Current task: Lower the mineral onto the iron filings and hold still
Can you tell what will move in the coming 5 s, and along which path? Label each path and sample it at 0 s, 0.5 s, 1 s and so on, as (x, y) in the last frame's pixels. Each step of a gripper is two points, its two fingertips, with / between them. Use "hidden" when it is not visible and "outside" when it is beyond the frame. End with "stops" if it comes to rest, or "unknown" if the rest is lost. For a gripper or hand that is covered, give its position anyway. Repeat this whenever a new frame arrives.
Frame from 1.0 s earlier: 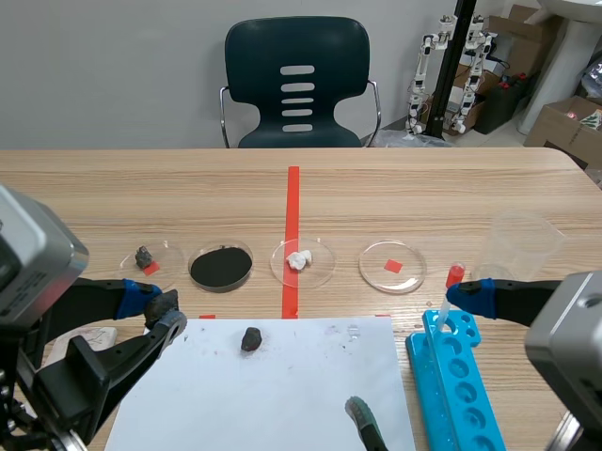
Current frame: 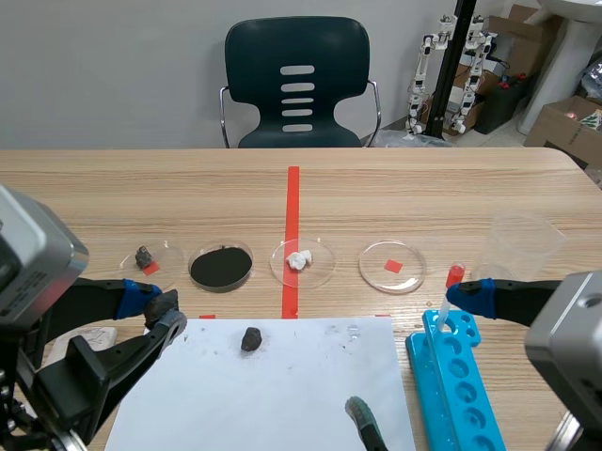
large dark mineral chunk: (162, 308) (164, 301) (174, 290) (210, 265) (219, 259) (216, 266) (213, 268) (213, 268) (200, 264) (184, 259) (207, 229)
petri dish of iron filings: (221, 266) (221, 266) (221, 266) (221, 266) (221, 266) (221, 266) (220, 264) (219, 264) (213, 263) (205, 261) (203, 263)
clear petri dish with red label: (151, 268) (151, 268) (151, 268) (151, 268) (151, 268) (151, 268) (151, 268) (151, 268) (146, 268) (138, 268) hidden
robot's left gripper: (163, 306)/(175, 318) (163, 306)/(175, 318) (170, 263)/(182, 270) (221, 242)/(231, 244) (225, 252)/(234, 252) (225, 263)/(234, 262) (221, 264)/(230, 263) (219, 264)/(228, 263) (219, 261)/(228, 260) (193, 257)/(201, 254) (195, 198)/(206, 203)

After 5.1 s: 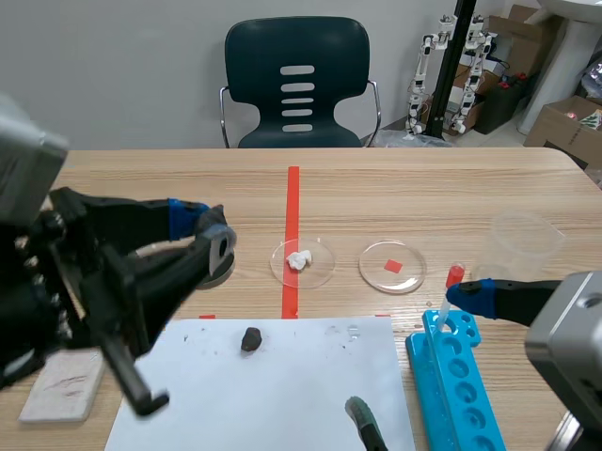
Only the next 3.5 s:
large dark mineral chunk: (212, 223) (200, 397) (131, 308) (121, 300) stops
robot's left gripper: (210, 222)/(221, 232) (204, 385)/(216, 406) (131, 308)/(144, 318) (123, 302)/(136, 310) stops

